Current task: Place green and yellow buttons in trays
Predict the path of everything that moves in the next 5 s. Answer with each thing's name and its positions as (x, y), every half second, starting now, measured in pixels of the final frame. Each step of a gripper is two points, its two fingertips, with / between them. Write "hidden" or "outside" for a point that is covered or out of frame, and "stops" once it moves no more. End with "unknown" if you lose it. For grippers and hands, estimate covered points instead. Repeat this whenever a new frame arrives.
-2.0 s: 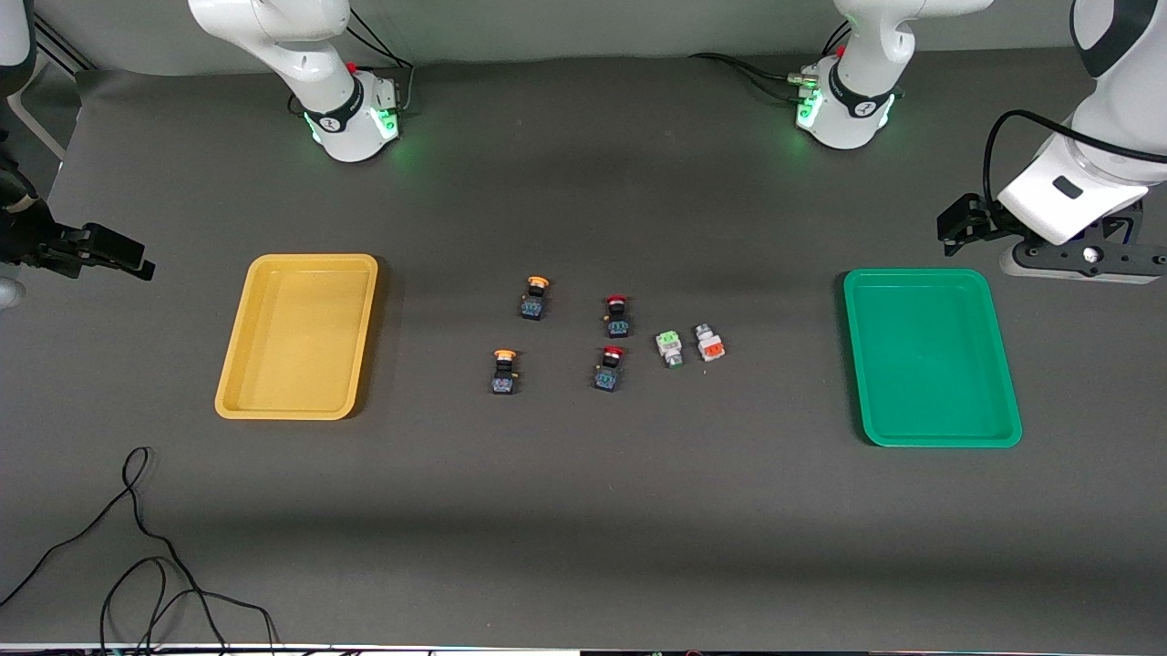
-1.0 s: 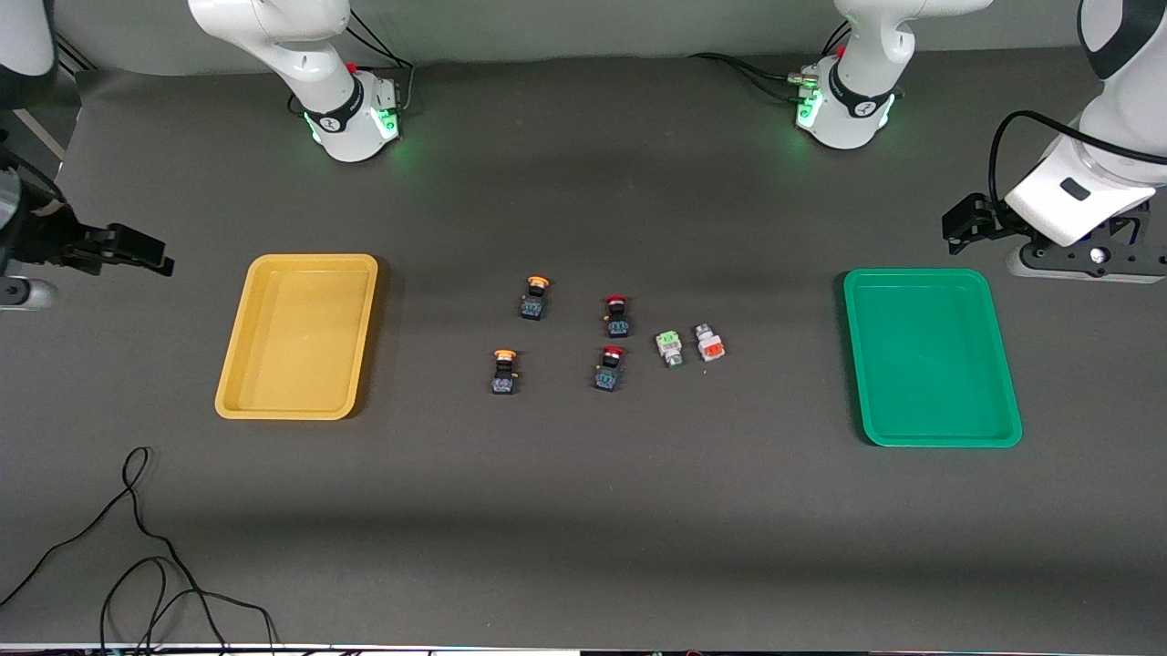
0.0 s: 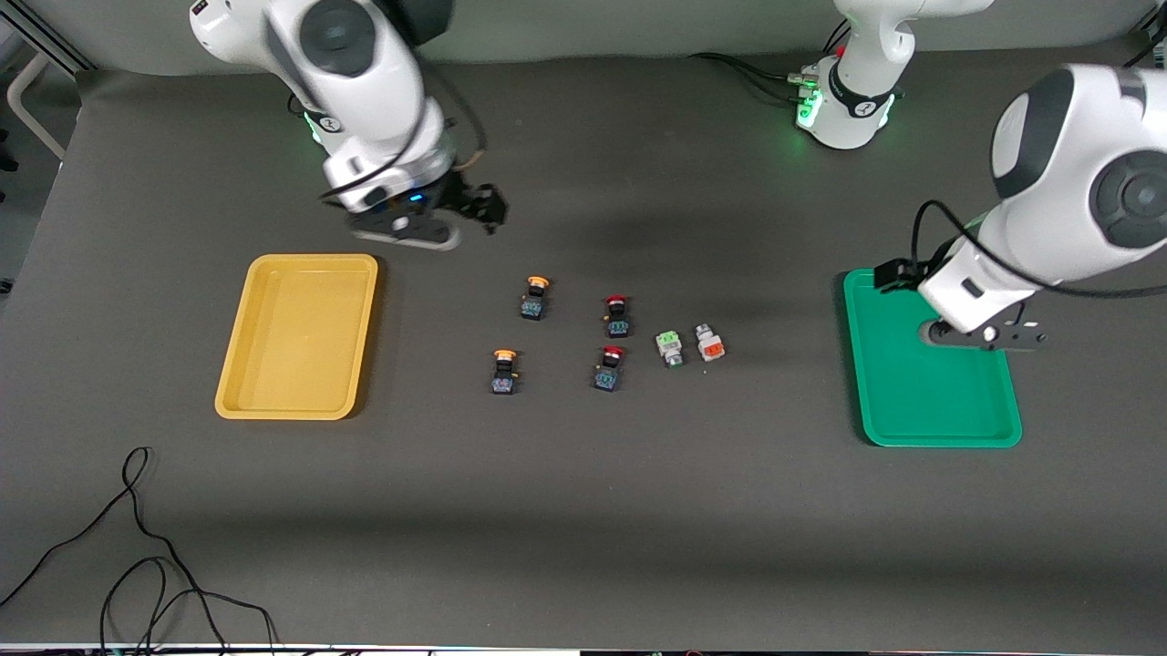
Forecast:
black button with yellow cap: (534, 297) (534, 297) (534, 297) (540, 297) (543, 297) (542, 290) (439, 291) (228, 339) (242, 346) (263, 346) (266, 346)
white button with orange block: (709, 343) (709, 343) (709, 343) hidden hidden hidden (811, 354) (954, 368) (952, 368) hidden hidden
robot's left gripper: (885, 288)/(951, 290) (773, 341)/(827, 335) (725, 367)/(773, 359) (702, 361)/(746, 352) (687, 346)/(711, 339) (702, 354)/(722, 347) (808, 356)/(832, 353) (945, 363)/(969, 367) (940, 363)/(962, 368) (907, 349)/(958, 358) (767, 342)/(819, 337)
robot's right gripper: (431, 220)/(490, 228) (473, 215)/(529, 222) (489, 280)/(536, 286) (503, 309)/(546, 314) (521, 316)/(541, 318) (516, 303)/(537, 306) (424, 319)/(449, 320) (218, 369)/(244, 366) (237, 366)/(258, 364) (252, 361)/(275, 359) (227, 368)/(274, 363)

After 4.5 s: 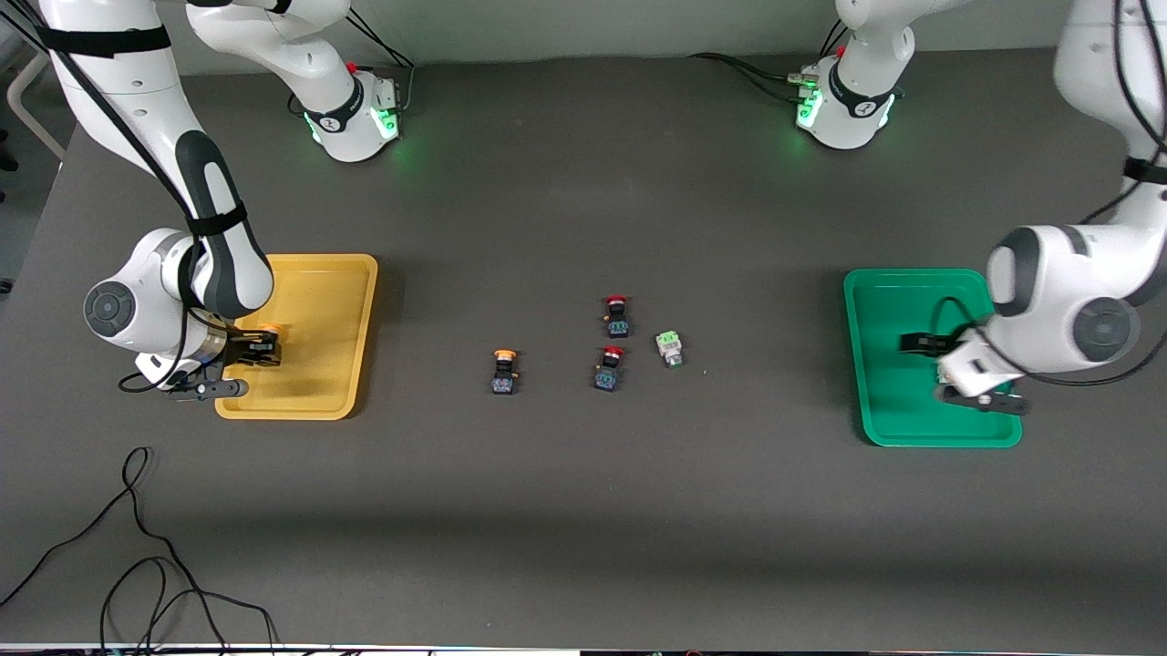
black button with yellow cap: (503, 372) (503, 372) (503, 372) (503, 372) (504, 372) (508, 372) (511, 372) (461, 369) (387, 364) (314, 358) (314, 344)
white button with green block: (669, 346) hidden hidden hidden hidden hidden (924, 372) (920, 370) (914, 368) stops
robot's left gripper: (902, 349)/(953, 357) (761, 341)/(813, 337) (663, 351)/(709, 340) (649, 351)/(683, 343) (670, 354)/(689, 348) (781, 350)/(806, 346) (898, 359)/(923, 361) (901, 367)/(922, 370) (898, 362)/(928, 367) (975, 336)/(1039, 342) (1054, 269)/(1144, 273)
robot's right gripper: (251, 361)/(276, 359) (225, 368)/(272, 363) (214, 372)/(268, 368) (353, 359)/(410, 365) (468, 355)/(523, 360) (455, 386)/(505, 386) (480, 387)/(524, 387) (496, 388)/(516, 388) (464, 367)/(487, 366) (303, 377)/(325, 371) (313, 361)/(331, 356)

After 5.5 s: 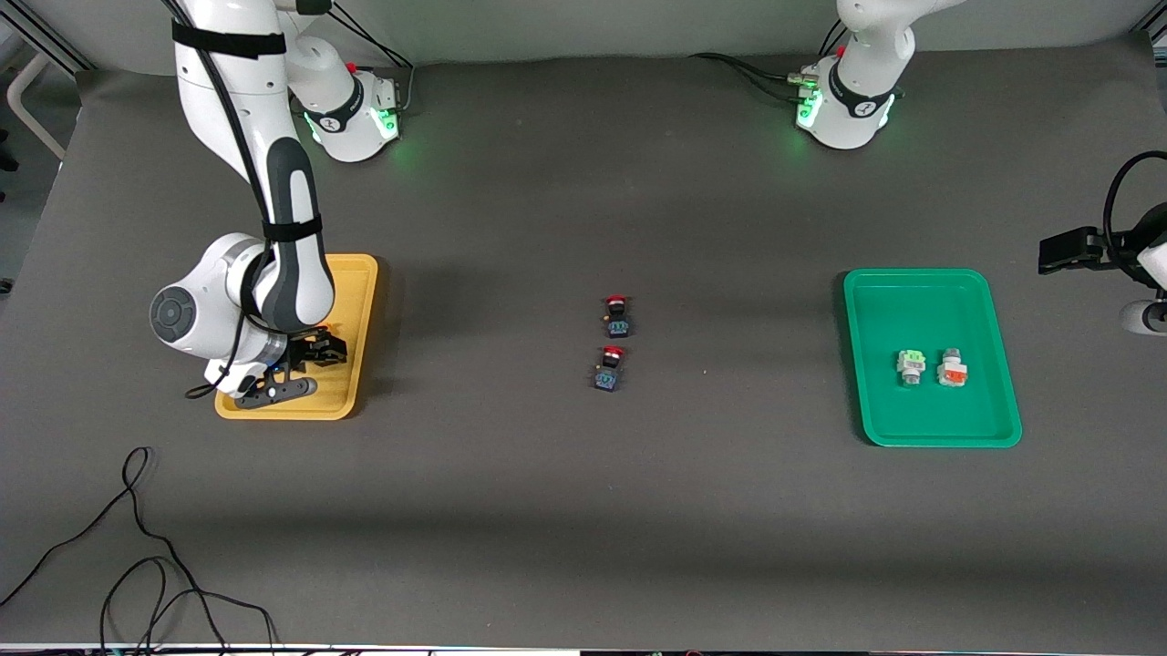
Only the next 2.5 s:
robot's left gripper: (1045, 266)/(1133, 271) (1036, 266)/(1121, 273) (1027, 269)/(1110, 274) (1004, 258)/(1088, 264) (991, 237)/(1070, 241) (995, 241)/(1075, 245)
robot's right gripper: (304, 367)/(341, 358) (290, 372)/(337, 362) (259, 356)/(315, 348) (175, 324)/(241, 314) (108, 296)/(176, 288) (90, 271)/(157, 265)

